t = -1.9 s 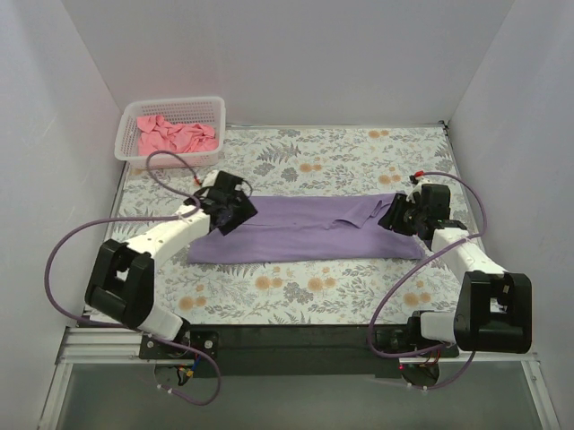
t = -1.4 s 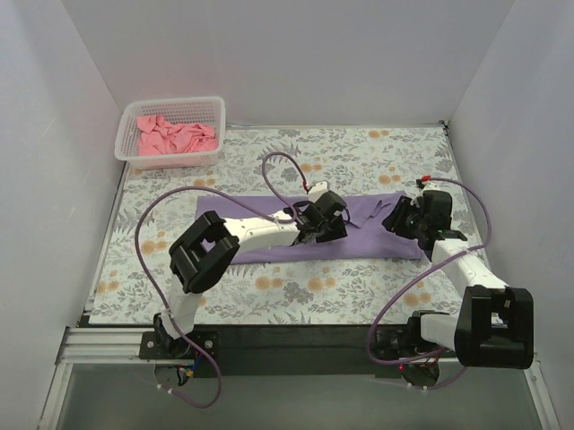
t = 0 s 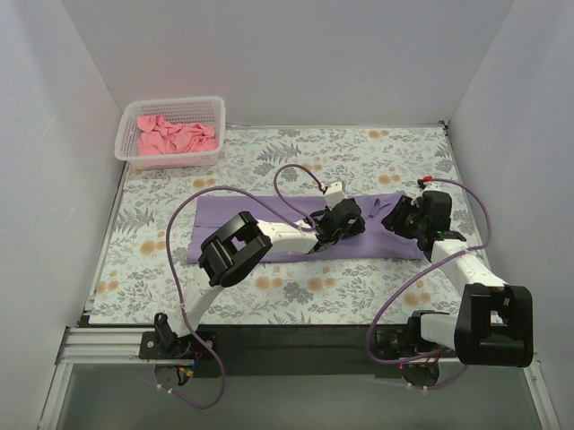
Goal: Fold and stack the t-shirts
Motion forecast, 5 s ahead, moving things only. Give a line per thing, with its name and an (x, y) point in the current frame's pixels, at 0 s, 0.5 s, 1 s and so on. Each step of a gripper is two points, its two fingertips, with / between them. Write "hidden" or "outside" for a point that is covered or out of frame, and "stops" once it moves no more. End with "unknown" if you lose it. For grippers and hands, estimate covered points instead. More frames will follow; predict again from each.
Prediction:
robot's left gripper: (354, 224)/(364, 222) (351, 225)/(354, 225) (344, 219)/(347, 218) (340, 225)/(342, 224) (341, 225)/(343, 224) (340, 225)/(343, 224) (340, 224)/(342, 223) (342, 216)/(344, 215) (341, 217)/(343, 216) (343, 224)/(345, 222) (343, 230)/(345, 228)
robot's right gripper: (383, 220)/(392, 223) (384, 221)/(392, 224) (387, 218)/(392, 219) (374, 218)/(377, 219) (367, 213)/(371, 214) (360, 212)/(366, 214) (367, 214)/(367, 214) (387, 186)/(387, 186) (391, 188)/(391, 188) (397, 197)/(397, 197) (402, 210)/(402, 210)

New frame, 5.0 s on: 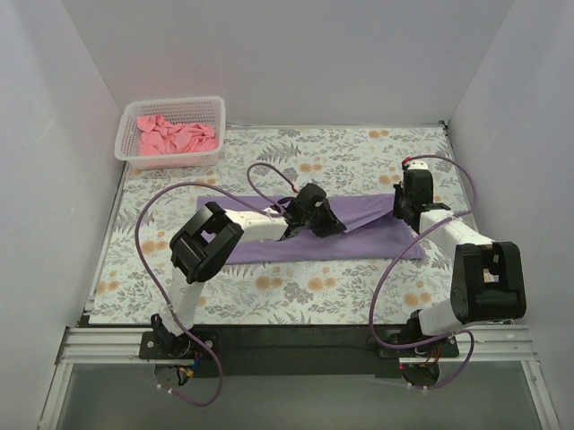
robot's left gripper: (343, 229)/(345, 227) (335, 240)/(345, 234) (318, 223)/(332, 217) (244, 202)/(267, 192) (210, 214)/(235, 207) stops
robot's right gripper: (402, 209)/(402, 209) (402, 222)/(410, 223) (374, 206)/(381, 206) (343, 238)/(350, 236) (344, 237)/(350, 235) (349, 233)/(349, 233) (348, 238)/(348, 238) (344, 241)/(350, 237) (367, 224)/(373, 224) (369, 221)/(374, 222) (340, 226)/(344, 227)

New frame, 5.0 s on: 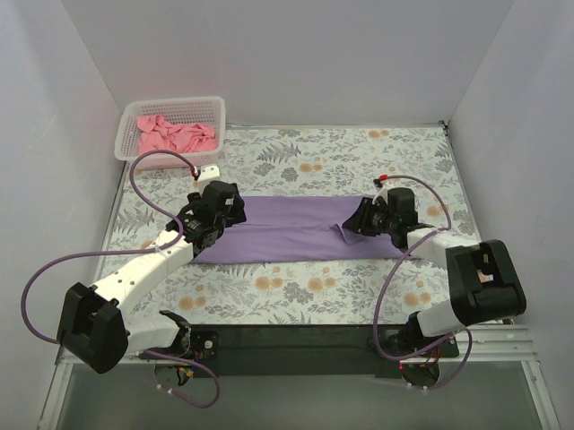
purple t-shirt: (307, 229) (307, 229) (307, 229) (306, 228) (300, 225) (306, 234) (310, 238) (310, 238) (314, 225) (317, 213) (317, 213)
robot's left gripper: (213, 214)/(238, 209) (215, 215)/(239, 209) (218, 216)/(242, 211) (233, 214)/(254, 212) (238, 221)/(254, 219) (281, 278)/(299, 272) (268, 261)/(287, 253) (247, 283)/(266, 276) (244, 284)/(268, 275) (246, 286)/(266, 279) (246, 289)/(262, 284)
robot's right gripper: (344, 224)/(348, 224) (345, 220)/(350, 221) (367, 226)/(371, 228) (377, 229)/(382, 231) (374, 220)/(379, 222) (342, 160)/(346, 161) (343, 176)/(349, 175) (332, 219)/(339, 218) (324, 189)/(330, 188) (333, 197)/(340, 196) (341, 274)/(352, 273)

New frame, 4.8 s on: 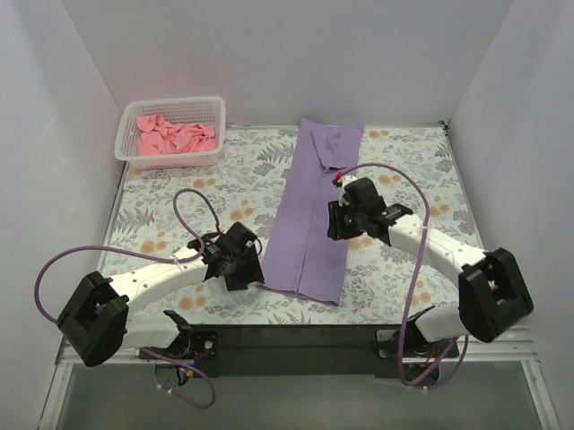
robot's left gripper: (247, 287)/(263, 282) (249, 287)/(265, 282) (253, 282)/(269, 278) (255, 283)/(269, 279) (264, 285)/(266, 284) (258, 325)/(261, 324) (275, 234)/(277, 233) (277, 213)/(280, 212) (277, 212)/(279, 211) (266, 211)/(283, 205) (283, 242)/(293, 241)
robot's right gripper: (329, 233)/(338, 231) (340, 284)/(351, 285) (335, 290)/(345, 293) (332, 293)/(341, 295) (337, 299)/(337, 299) (342, 326)/(342, 326) (349, 244)/(349, 244) (353, 222)/(353, 222) (349, 218)/(349, 218) (345, 210)/(354, 209) (326, 224)/(326, 224)

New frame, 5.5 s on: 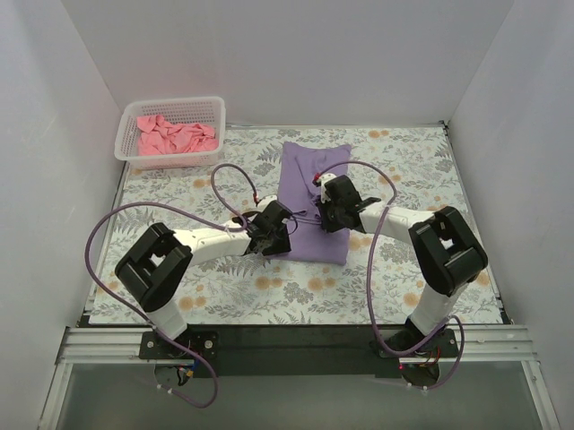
purple t-shirt: (312, 204) (310, 208) (309, 211) (309, 211) (309, 211) (309, 211) (309, 211) (309, 214) (306, 232) (299, 267) (299, 253)
robot's left gripper: (279, 251)/(289, 249) (277, 256)/(286, 253) (264, 263)/(280, 257) (256, 266)/(272, 259) (264, 267)/(271, 264) (266, 268)/(268, 267) (266, 268)/(268, 267) (266, 268)/(268, 267) (263, 308)/(266, 308) (266, 310)/(269, 310) (256, 239)/(259, 238)
robot's right gripper: (324, 225)/(325, 225) (322, 190)/(325, 188) (331, 246)/(342, 244) (334, 262)/(349, 263) (334, 265)/(349, 267) (331, 263)/(343, 266) (333, 266)/(346, 269) (331, 266)/(338, 268) (336, 304)/(336, 304) (339, 309)/(339, 309) (338, 232)/(338, 232)

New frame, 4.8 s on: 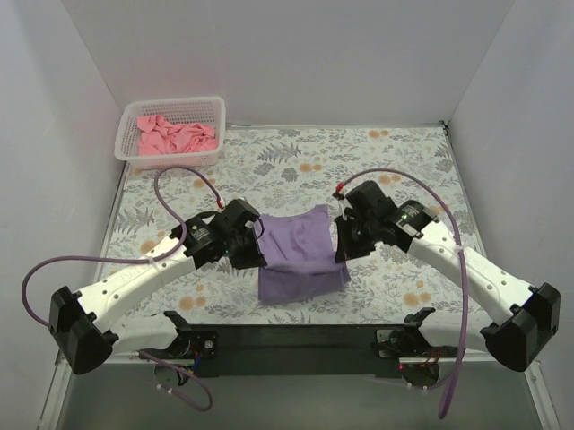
purple t-shirt: (300, 256) (299, 249) (299, 243) (299, 238) (299, 237) (299, 237) (299, 230) stops
robot's left gripper: (263, 264)/(266, 263) (255, 231)/(258, 229) (253, 228)/(255, 227) (250, 219)/(260, 214) (256, 217)/(263, 213) (267, 210)/(270, 208) (267, 201)/(277, 196) (277, 225)/(282, 222) (271, 249)/(276, 246) (304, 245)/(306, 244) (301, 254)/(303, 253)
robot's right gripper: (337, 259)/(337, 259) (333, 224)/(333, 224) (324, 217)/(324, 217) (326, 207)/(329, 207) (315, 203)/(326, 202) (302, 206)/(309, 207) (317, 195)/(323, 198) (309, 222)/(314, 223) (320, 232)/(324, 234) (316, 246)/(318, 248) (319, 244)/(322, 245)

